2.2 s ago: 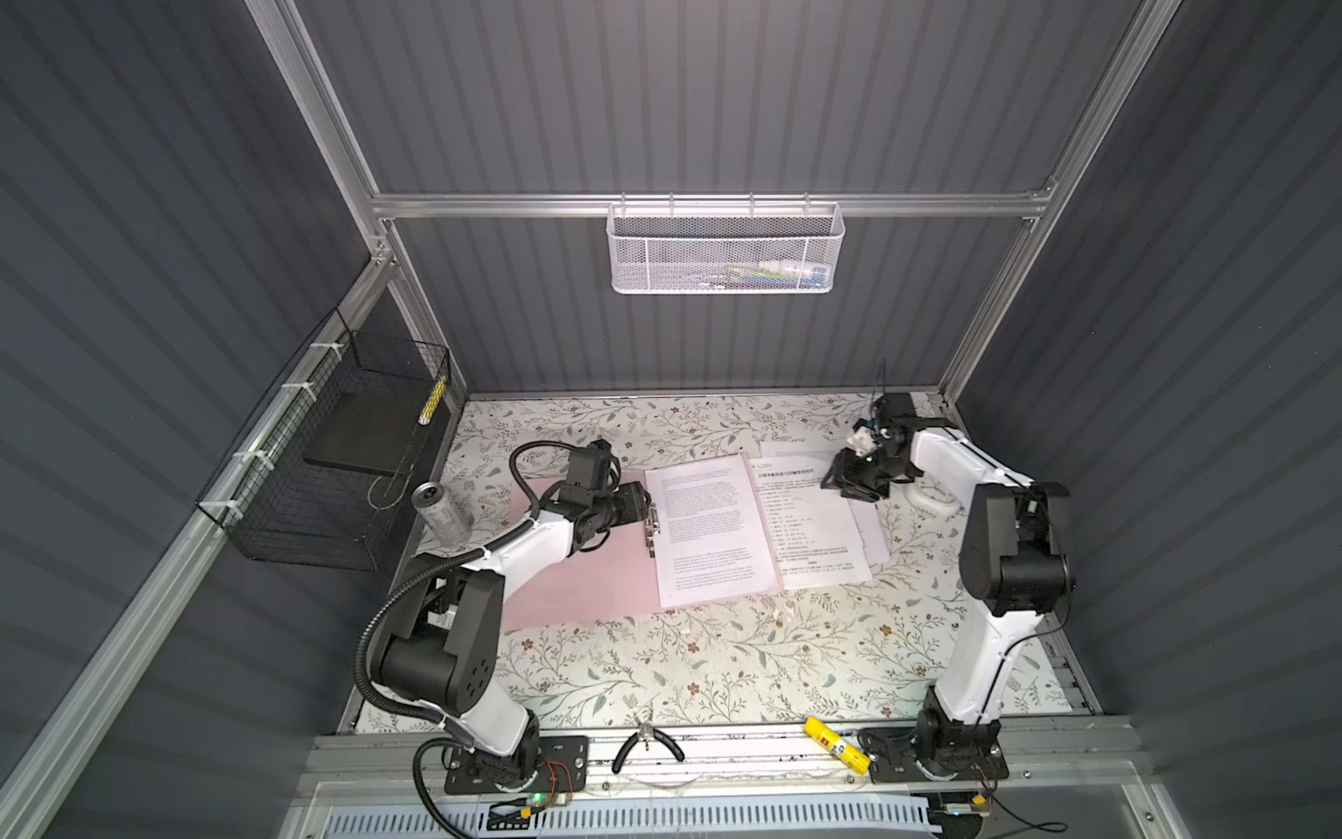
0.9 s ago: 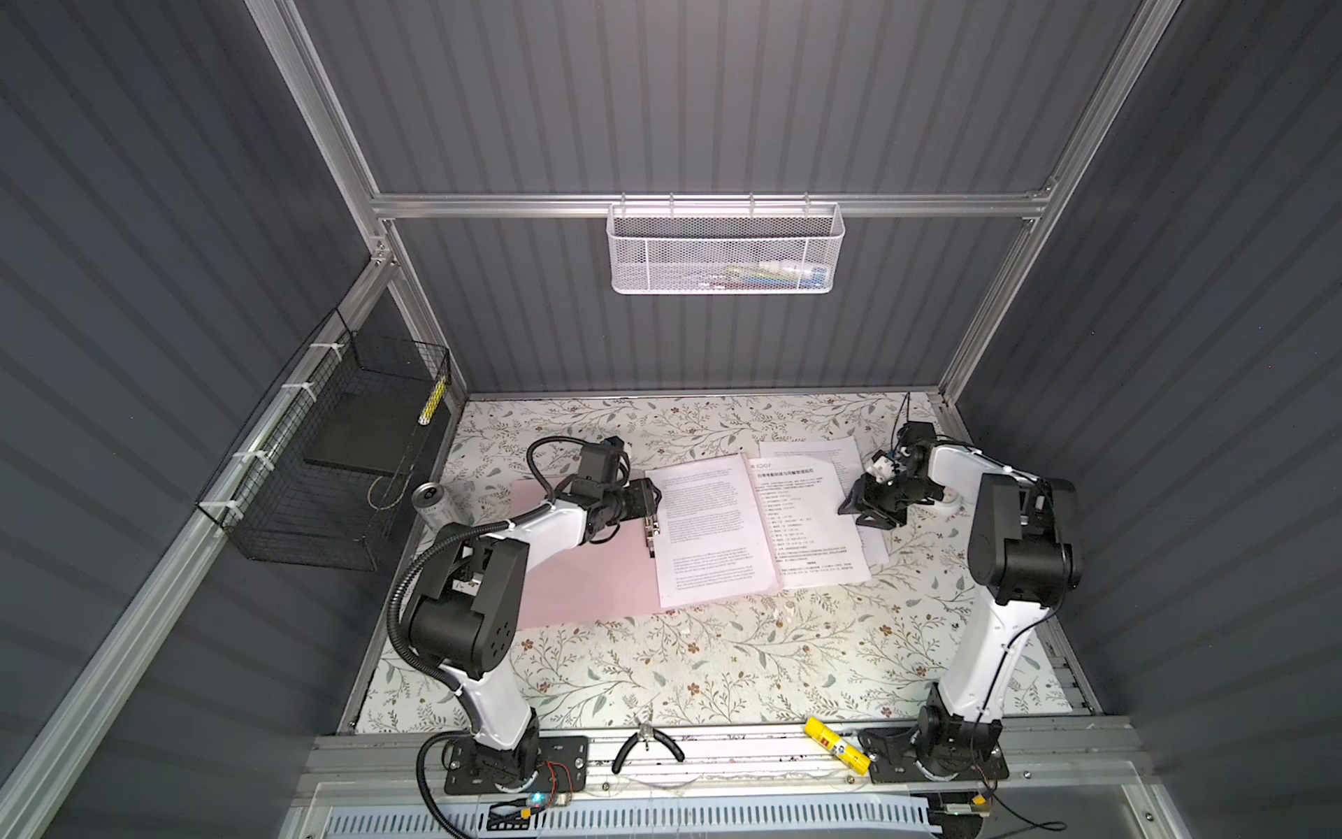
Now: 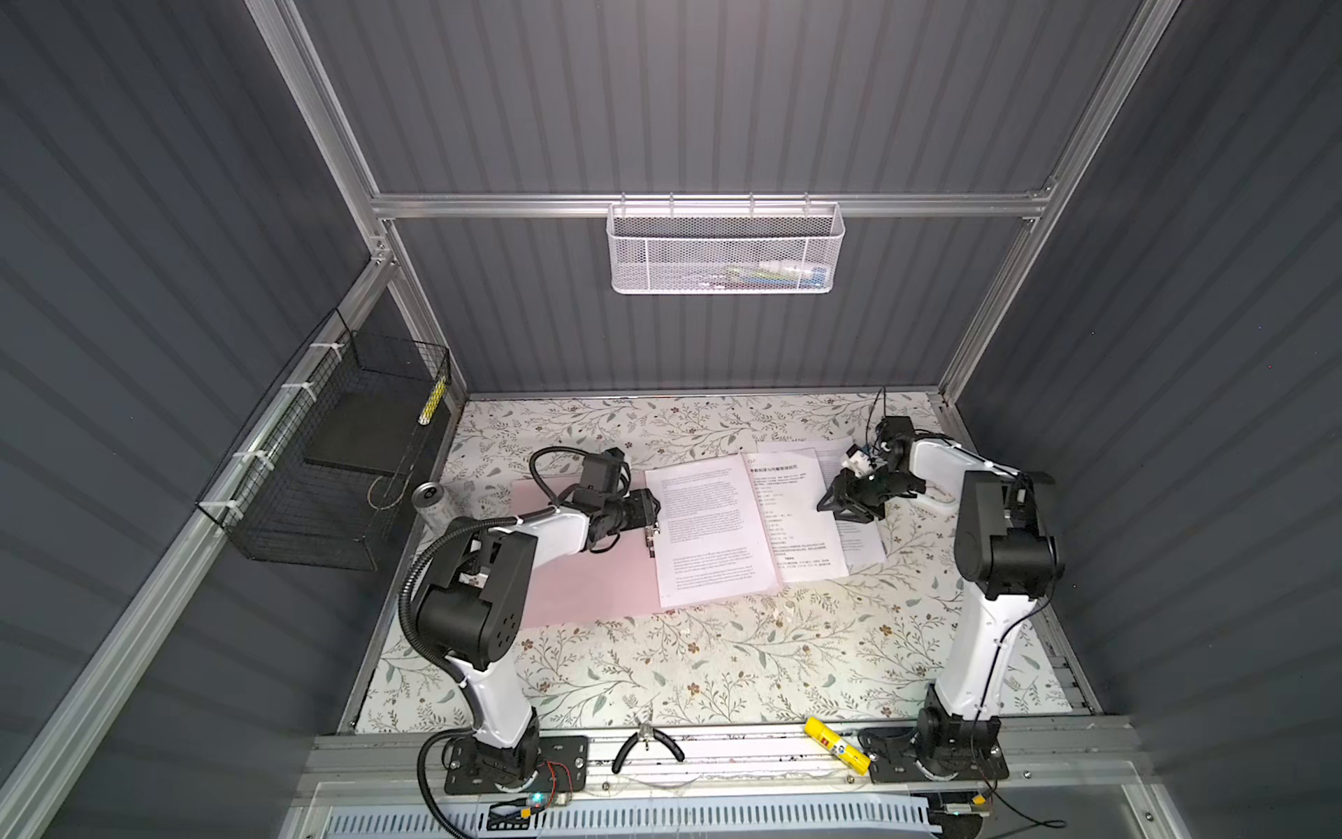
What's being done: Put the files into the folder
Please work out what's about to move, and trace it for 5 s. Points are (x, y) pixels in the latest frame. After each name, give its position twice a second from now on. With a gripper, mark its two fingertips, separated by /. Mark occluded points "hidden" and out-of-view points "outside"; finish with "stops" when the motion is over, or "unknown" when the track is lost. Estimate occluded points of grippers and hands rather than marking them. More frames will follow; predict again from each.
white sheet with heading and list: (793, 518) (765, 512) (756, 513) (746, 514) (740, 514) (730, 512) (736, 505) (729, 485) (723, 465) (717, 495) (709, 531)
robot's left gripper: (637, 511)/(660, 506) (635, 518)/(657, 513) (634, 521)/(657, 516) (636, 518)/(657, 514) (636, 516)/(657, 511) (636, 516)/(657, 511) (633, 518)/(657, 513) (624, 483)/(655, 476) (609, 485)/(641, 477) (604, 494)/(636, 487) (603, 502)/(635, 494)
robot's right gripper: (817, 509)/(831, 517) (797, 503)/(802, 506) (784, 509)/(792, 514) (784, 504)/(794, 510) (781, 504)/(791, 510) (772, 508)/(773, 508) (779, 494)/(780, 495) (804, 441)/(805, 441) (766, 419)/(767, 419) (750, 479)/(750, 479) (747, 512)/(747, 512)

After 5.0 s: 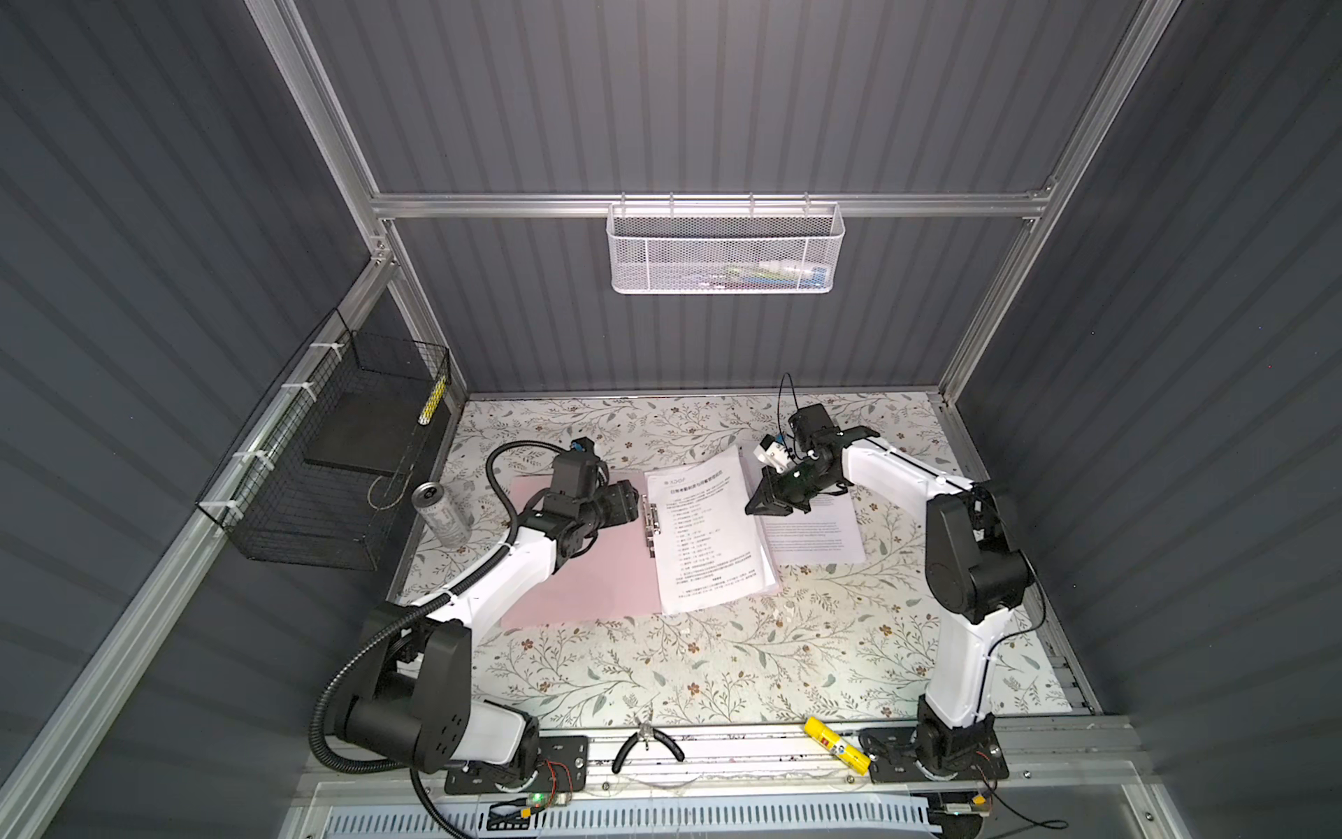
robot's left gripper: (603, 502)/(635, 494) (603, 502)/(634, 495) (603, 503)/(634, 496) (603, 503)/(634, 496) (602, 514)/(626, 508) (602, 516)/(625, 508) (631, 500)/(650, 492) (644, 497)/(658, 490) (649, 495)/(662, 489) (652, 496)/(664, 489) (653, 507)/(665, 501)
robot's right gripper: (747, 512)/(747, 512) (743, 507)/(744, 507) (743, 505)/(744, 505) (754, 507)/(770, 510) (732, 453)/(740, 454) (682, 476)/(692, 478) (688, 483)/(697, 486) (700, 478)/(708, 481) stops

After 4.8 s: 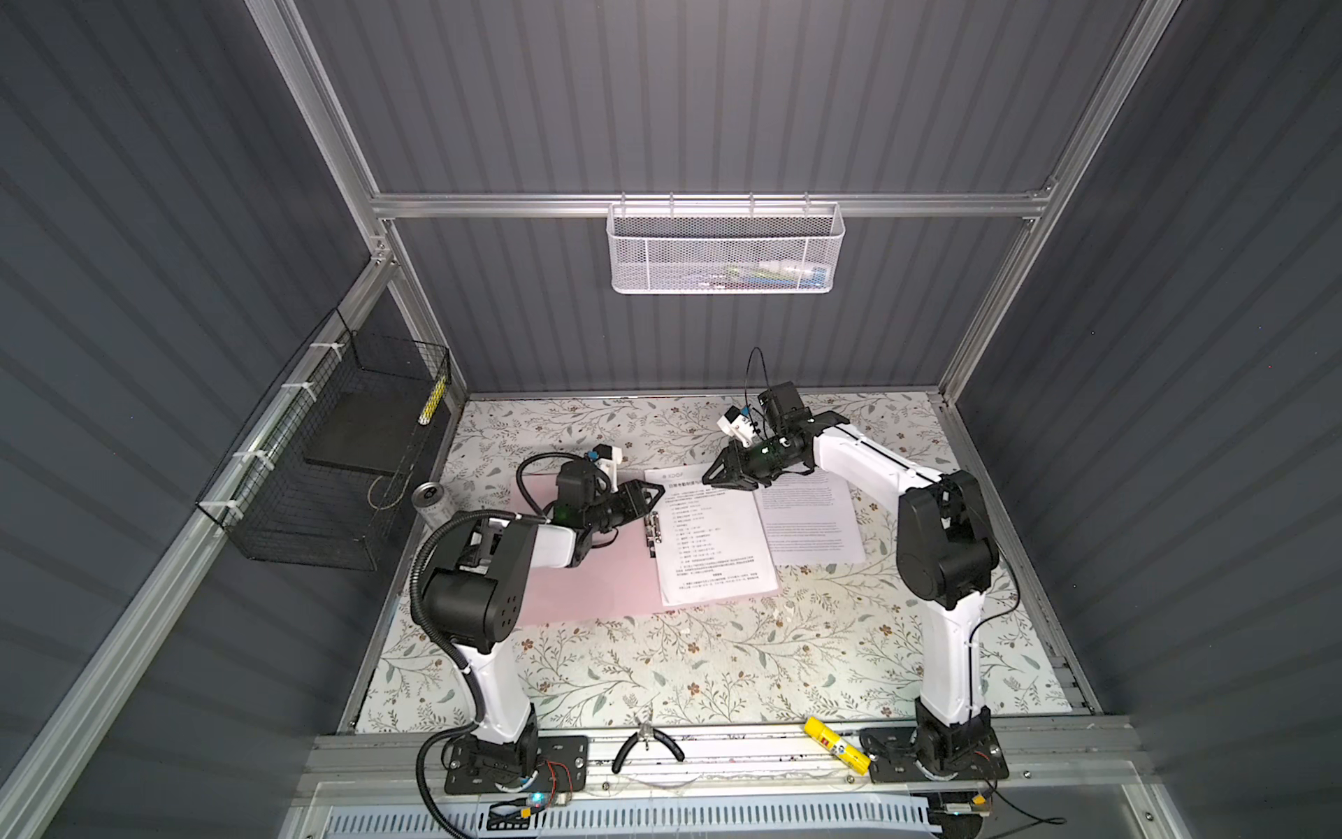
white sheet with heading and list: (711, 533) (711, 533) (711, 533) (711, 533) (711, 533) (711, 533) (711, 533) (707, 529) (690, 507) stops
robot's left gripper: (652, 496)/(664, 490) (648, 506)/(661, 500) (613, 505)/(634, 497) (592, 538)/(616, 529) (593, 554)/(616, 546) (594, 553)/(616, 545) (595, 553)/(616, 545) (595, 556)/(615, 548) (603, 546)/(619, 539) (606, 537)/(620, 531) (607, 535)/(621, 529)
robot's right gripper: (703, 481)/(711, 484) (701, 489)/(710, 492) (674, 511)/(685, 516) (663, 518)/(672, 525) (646, 528)/(652, 533) (646, 535)/(652, 539) (648, 539)/(652, 543) (647, 542)/(648, 543) (650, 546)/(651, 547) (660, 549)/(660, 550) (665, 550)/(666, 550)

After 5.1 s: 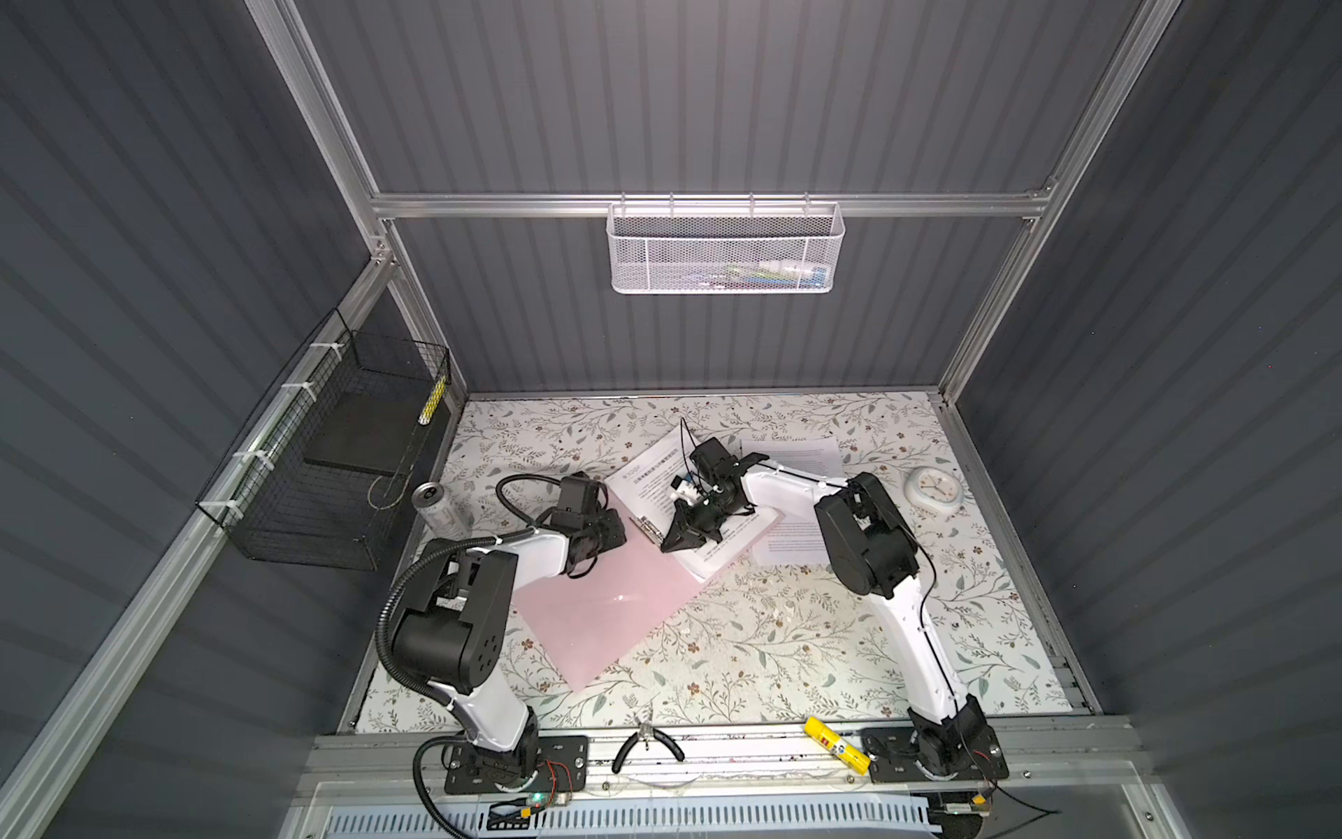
pale lavender sheet with dense text: (803, 501) (803, 501) (803, 501) (803, 501) (803, 501) (803, 501) (803, 501) (802, 501) (800, 500) (786, 500) (765, 495)
robot's left gripper: (607, 534)/(621, 529) (609, 530)/(623, 524) (612, 516)/(626, 511) (625, 484)/(640, 479) (634, 463)/(649, 460) (626, 453)/(653, 447) (613, 479)/(643, 472) (603, 480)/(628, 470) stops
robot's right gripper: (665, 551)/(666, 551) (662, 554)/(662, 554) (671, 550)/(679, 556) (743, 499)/(752, 506) (776, 512)/(788, 520) (866, 465)/(887, 482) (847, 461)/(864, 475) (832, 465)/(845, 477) (824, 460)/(835, 468) (812, 466)/(823, 474) (812, 475)/(813, 476)

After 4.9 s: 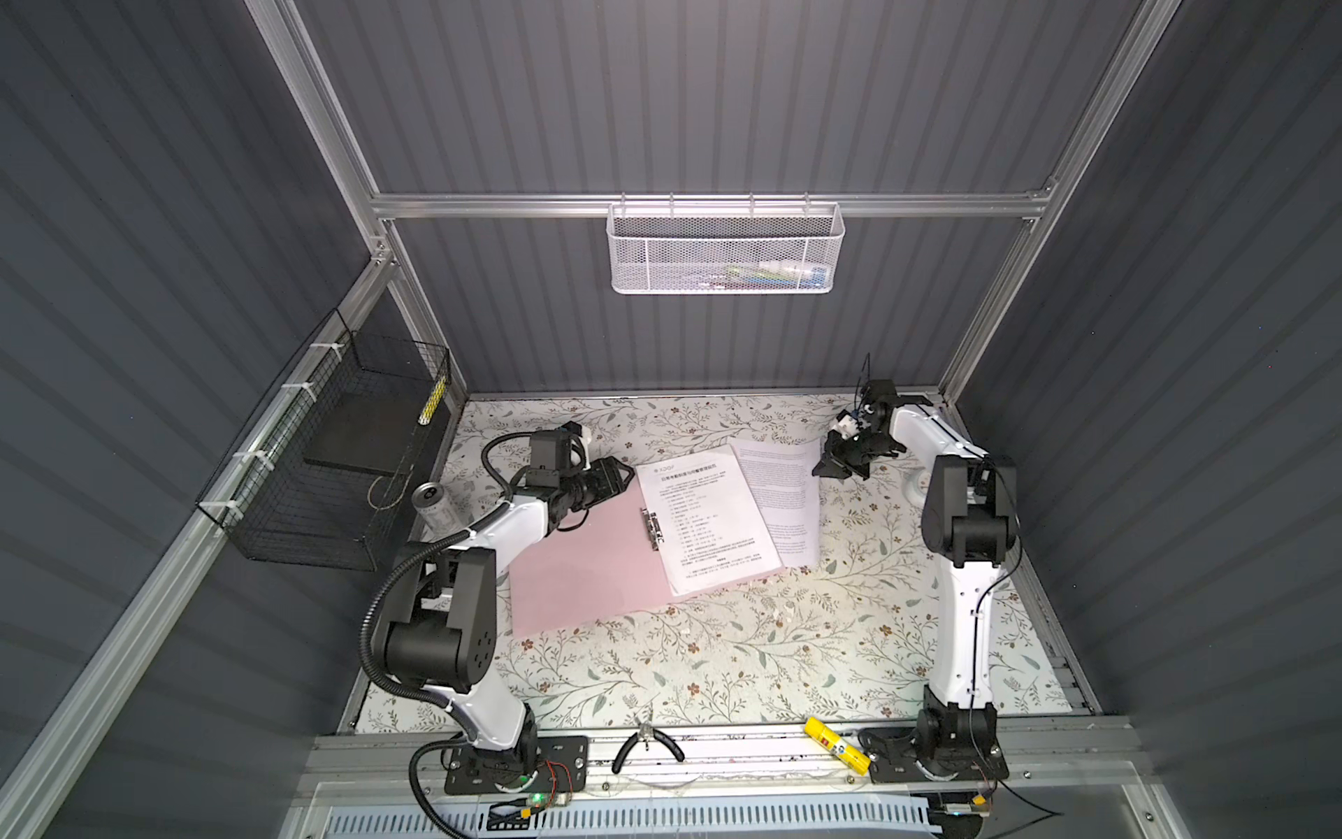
pale lavender sheet with dense text: (772, 501) (736, 468) (700, 435) (664, 447) (627, 499) (613, 498) (603, 507) (592, 521) (583, 534) stops
robot's left gripper: (610, 483)/(632, 472) (595, 479)/(617, 468) (560, 478)/(583, 466) (552, 480)/(575, 466) (552, 481)/(575, 467) (557, 488)/(579, 475) stops
robot's right gripper: (812, 474)/(813, 475) (820, 413)/(821, 414) (737, 388)/(737, 388) (696, 402)/(697, 402) (661, 463)/(662, 463) (645, 457)/(645, 457) (635, 475)/(635, 475) (618, 479)/(618, 479) (602, 496)/(602, 496) stops

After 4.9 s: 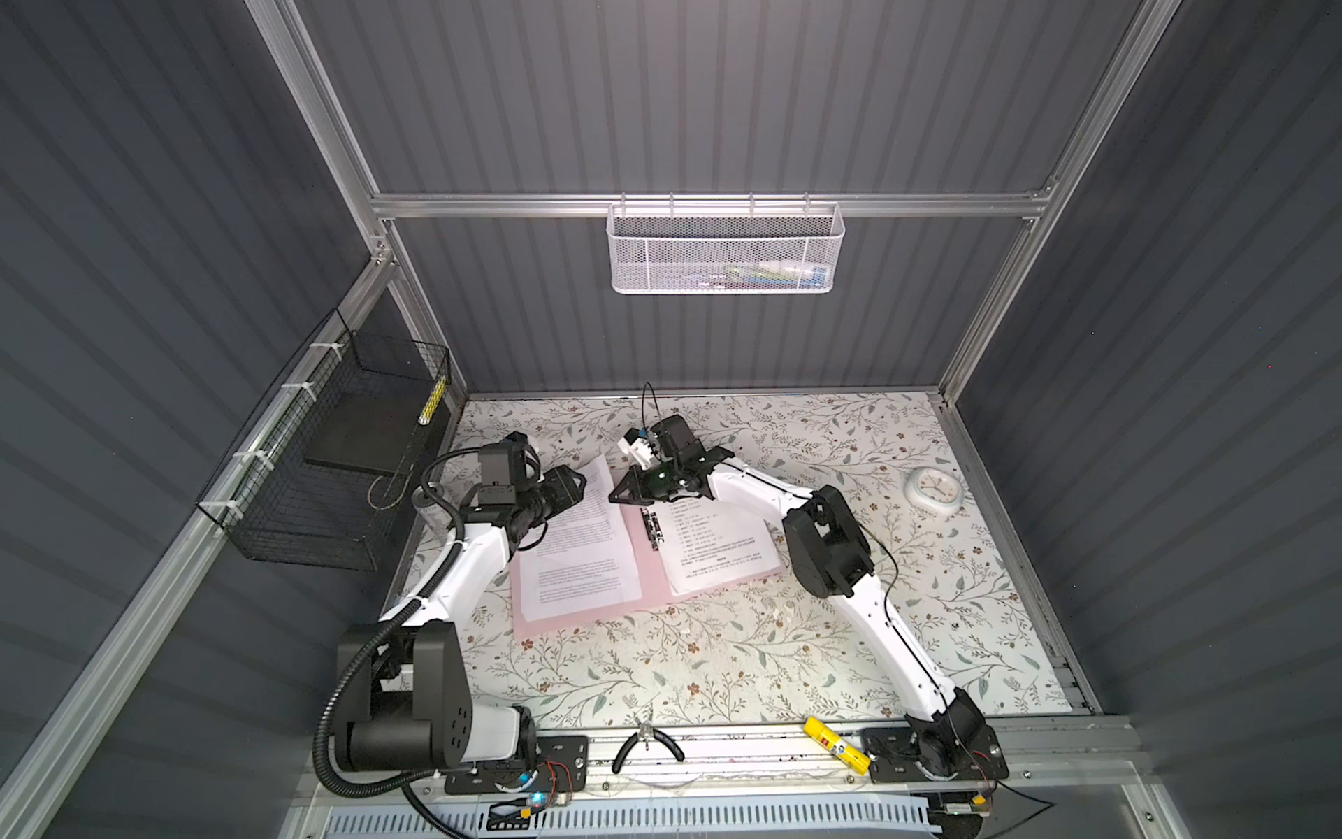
pink folder with metal clip: (640, 535) (640, 535) (640, 535) (640, 535) (640, 535) (640, 535) (640, 535) (652, 533) (674, 532) (689, 531) (694, 531)
white sheet with heading and list: (709, 520) (709, 520) (709, 520) (709, 520) (709, 520) (709, 520) (709, 520) (721, 523) (744, 526) (761, 526) (765, 526)
pale lavender sheet with dense text: (577, 541) (575, 541) (572, 545) (577, 542) (579, 541) (579, 541) (579, 541) (589, 534) (614, 528) (629, 526) (633, 526)
robot's left gripper: (562, 493)/(584, 480) (564, 494)/(585, 482) (565, 496)/(586, 484) (565, 496)/(586, 484) (544, 505)/(577, 486) (506, 532)/(542, 508) (497, 535)/(535, 508) (527, 513)/(555, 490) (552, 506)/(579, 484) (564, 502)/(592, 481) (570, 503)/(597, 483)
robot's right gripper: (609, 499)/(610, 500) (606, 500)/(607, 500) (602, 505)/(603, 505) (606, 506)/(607, 506) (611, 501)/(623, 504) (694, 435)/(713, 440) (725, 443)/(747, 450) (716, 445)/(735, 453) (686, 472)/(704, 481) (681, 479)/(698, 488) (672, 489)/(685, 497)

